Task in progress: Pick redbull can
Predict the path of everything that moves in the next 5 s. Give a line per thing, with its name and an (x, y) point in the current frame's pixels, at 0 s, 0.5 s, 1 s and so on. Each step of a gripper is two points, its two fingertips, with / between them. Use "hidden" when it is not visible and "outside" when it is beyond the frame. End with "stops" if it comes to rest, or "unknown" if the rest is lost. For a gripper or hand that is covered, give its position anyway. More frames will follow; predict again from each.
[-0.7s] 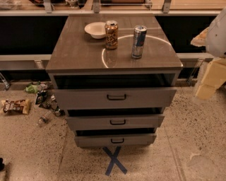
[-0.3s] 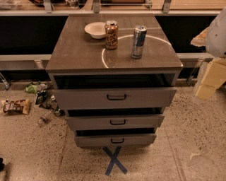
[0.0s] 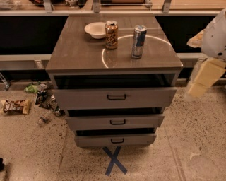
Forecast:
robot gripper: (189, 99)/(188, 43) (169, 91)/(179, 46) (160, 84)/(180, 47) (157, 77)/(185, 46) (152, 65)/(182, 38) (150, 64)/(181, 39) (145, 62)/(176, 39) (138, 59)/(168, 39) (134, 56)/(162, 37) (130, 54)/(158, 36) (129, 50)/(152, 35)

